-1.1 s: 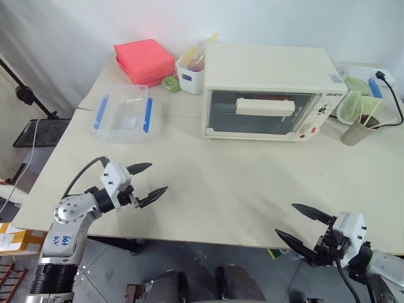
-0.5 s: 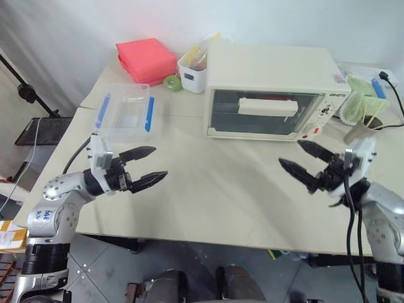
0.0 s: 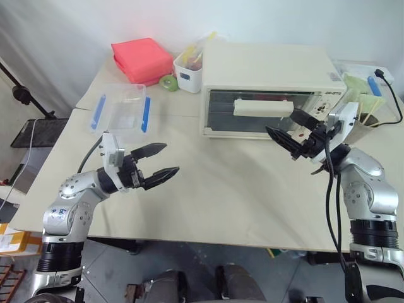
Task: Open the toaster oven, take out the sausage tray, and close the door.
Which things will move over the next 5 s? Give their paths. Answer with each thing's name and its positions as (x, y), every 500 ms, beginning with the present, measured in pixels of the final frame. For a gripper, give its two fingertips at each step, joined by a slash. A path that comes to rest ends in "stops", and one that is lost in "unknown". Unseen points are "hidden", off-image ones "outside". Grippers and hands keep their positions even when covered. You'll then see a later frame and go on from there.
glass toaster oven door: (256, 114) (254, 137) (256, 139) (256, 152) (249, 160) (248, 160) (243, 159) (241, 159) (243, 159) (245, 159) (248, 159)
ridged metal tray: (249, 92) (244, 92) (246, 92) (252, 92) (248, 92) (247, 91) (242, 91) (240, 91) (240, 102) (241, 121) (242, 140)
red sausage: (270, 98) (264, 97) (267, 97) (273, 98) (269, 97) (268, 97) (262, 96) (259, 95) (261, 108) (264, 130) (268, 151)
left gripper: (167, 145)/(180, 168) (170, 119)/(177, 128) (217, 120)/(220, 122) (217, 139)/(218, 141) (210, 154)/(214, 160) (186, 140)/(201, 161) (181, 138)/(199, 157) (195, 112)/(212, 132) (201, 108)/(213, 125) (200, 122)/(205, 134) (200, 136)/(197, 144)
right gripper: (286, 110)/(265, 126) (276, 148)/(258, 174) (278, 150)/(258, 176) (313, 184)/(290, 206) (321, 144)/(292, 166) (258, 100)/(236, 123) (234, 96)/(229, 106) (230, 98)/(228, 103) (231, 111)/(230, 116) (234, 134)/(234, 138) (237, 156)/(238, 161)

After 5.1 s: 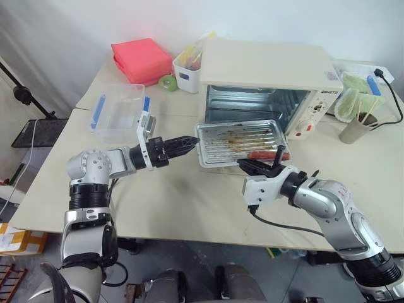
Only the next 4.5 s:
glass toaster oven door: (248, 159) (248, 159) (248, 159) (248, 159) (250, 152) (254, 134) (258, 115) (266, 114) (271, 115) (271, 115)
ridged metal tray: (242, 143) (231, 141) (230, 141) (206, 151) (177, 161) (163, 163) (150, 166) (184, 176) (223, 186) (245, 193)
red sausage: (268, 155) (260, 152) (258, 150) (227, 157) (191, 163) (176, 163) (160, 163) (186, 176) (222, 191) (246, 206)
left gripper: (199, 139)/(196, 146) (205, 142)/(200, 148) (202, 150)/(199, 154) (180, 163)/(178, 167) (156, 175)/(155, 180) (146, 179)/(146, 183) (136, 183)/(136, 187) (166, 186)/(164, 191) (201, 187)/(199, 191) (222, 187)/(218, 189)
right gripper: (237, 161)/(239, 165) (228, 162)/(230, 166) (230, 159)/(230, 175) (267, 163)/(265, 177) (304, 159)/(302, 163) (312, 136)/(309, 139) (319, 113)/(317, 115) (314, 149)/(308, 159) (323, 182)/(310, 204) (328, 201)/(312, 230)

